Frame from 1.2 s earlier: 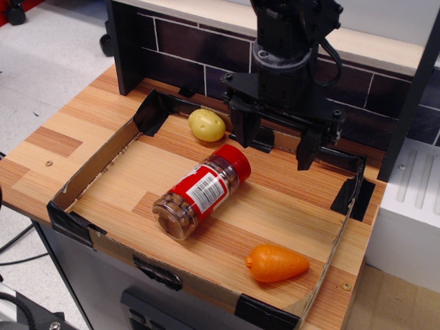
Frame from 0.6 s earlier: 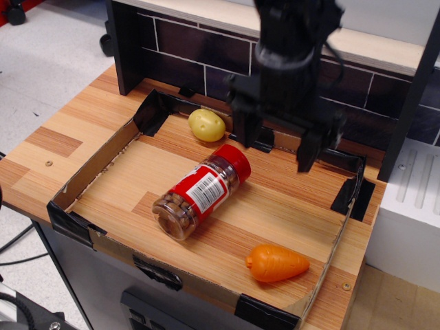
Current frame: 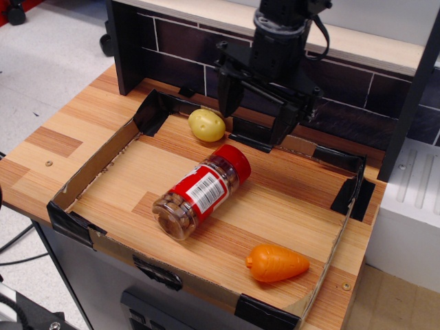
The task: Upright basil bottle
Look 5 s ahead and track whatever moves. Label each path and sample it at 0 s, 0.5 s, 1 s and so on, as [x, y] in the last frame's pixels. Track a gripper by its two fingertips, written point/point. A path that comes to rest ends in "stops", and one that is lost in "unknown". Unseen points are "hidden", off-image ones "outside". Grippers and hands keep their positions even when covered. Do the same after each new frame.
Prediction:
basil bottle with red cap: [201, 192] [201, 191] [197, 189] [193, 186] [195, 189] [195, 190] [196, 174] [208, 153] [224, 136] [227, 147] [222, 161]
black robot gripper: [226, 116]/[276, 144] [223, 125]/[268, 155] [210, 137]/[254, 168] [197, 149]/[240, 180] [197, 159]/[239, 190] [201, 158]/[241, 189] [198, 138]/[240, 167] [203, 117]/[245, 141] [213, 98]/[255, 123] [214, 111]/[255, 135] [205, 127]/[245, 152]

